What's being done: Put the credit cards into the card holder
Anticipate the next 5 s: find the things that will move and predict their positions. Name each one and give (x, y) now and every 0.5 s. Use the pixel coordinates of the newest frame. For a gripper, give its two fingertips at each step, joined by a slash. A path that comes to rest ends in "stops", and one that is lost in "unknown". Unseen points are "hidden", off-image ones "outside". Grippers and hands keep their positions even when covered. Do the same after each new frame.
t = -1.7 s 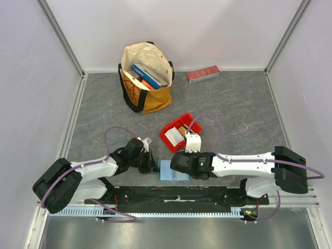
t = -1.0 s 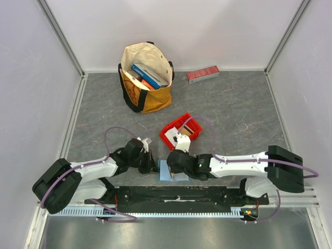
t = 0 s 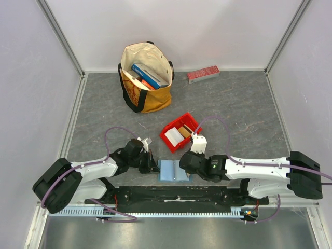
gold credit card: (188, 171) hidden hidden hidden hidden (190, 171) (185, 171) (180, 171) (178, 170) (176, 169) (174, 169)
robot's right gripper: (187, 163)/(187, 163) (185, 164)/(185, 164) (174, 164)/(174, 164) (169, 162)/(169, 162) (191, 163)/(191, 163) (189, 164)/(189, 164) (191, 160)/(191, 160) (178, 167)/(178, 167) (179, 167)/(179, 167) (175, 166)/(175, 166) (172, 167)/(172, 167)

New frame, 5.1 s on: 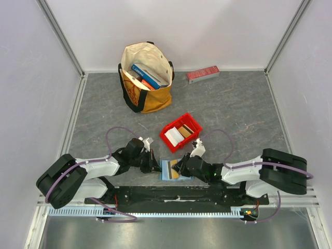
robot's right gripper: (173, 167)/(174, 167) (177, 166)/(185, 166) (168, 169)/(174, 169) (168, 168)/(175, 167) (166, 169)/(174, 169) (167, 169)/(173, 168) (178, 154)/(185, 154) (181, 134)/(193, 134) (176, 128)/(188, 126) (171, 128)/(183, 126) (170, 133)/(181, 130)

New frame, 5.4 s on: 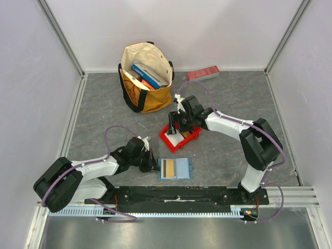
black credit card: hidden hidden hidden hidden (179, 133) (183, 128) (198, 127) (207, 156) (204, 158) (200, 160) (197, 162)
robot's right gripper: (169, 133)/(179, 131) (172, 134)/(179, 133) (174, 133)/(179, 132) (177, 132)/(177, 132) (179, 131)/(179, 131) (184, 125)/(184, 125) (206, 125)/(206, 125) (209, 154)/(209, 154) (206, 156)/(206, 156) (203, 156)/(203, 156) (196, 157)/(196, 157)

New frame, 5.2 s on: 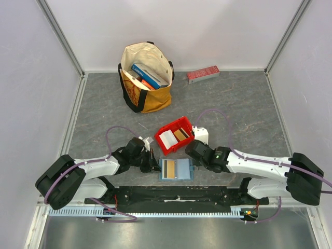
gold credit card: (170, 169) (170, 169) (170, 169) (170, 169) (170, 169) (170, 169) hidden hidden hidden hidden (179, 172)
black credit card: (197, 162) hidden hidden hidden hidden hidden hidden hidden hidden hidden (180, 169)
robot's right gripper: (195, 157)/(195, 157) (195, 156)/(195, 156) (196, 156)/(196, 156) (195, 156)/(195, 156) (196, 159)/(196, 159) (194, 157)/(194, 157) (168, 166)/(168, 166) (164, 164)/(164, 164) (164, 163)/(164, 163) (172, 162)/(172, 162) (180, 169)/(180, 169)

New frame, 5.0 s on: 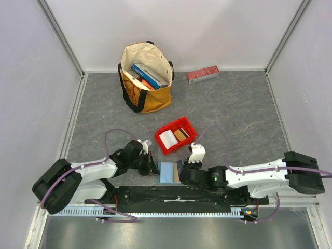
black credit card: (181, 169) (178, 170) (177, 172) (176, 171) (173, 171) (174, 171) (170, 172) stops
robot's right gripper: (181, 169)/(181, 169) (178, 170)/(178, 170) (176, 172)/(176, 172) (175, 171)/(175, 171) (171, 171)/(171, 171) (173, 167)/(181, 168) (169, 169)/(176, 169) (167, 170)/(173, 170) (178, 165)/(185, 165) (183, 168)/(190, 169) (181, 169)/(186, 170)

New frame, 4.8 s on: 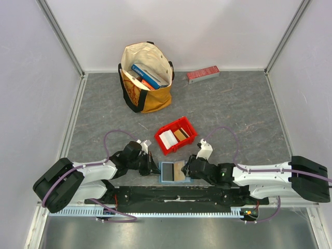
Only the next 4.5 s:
robot's right gripper: (182, 169)/(187, 170) (175, 170)/(181, 169) (167, 170)/(174, 169) (178, 168)/(187, 168) (181, 171)/(190, 172) (179, 173)/(187, 173) (171, 172)/(178, 171) (165, 174)/(173, 172) (170, 169)/(179, 168) (180, 175)/(189, 175)

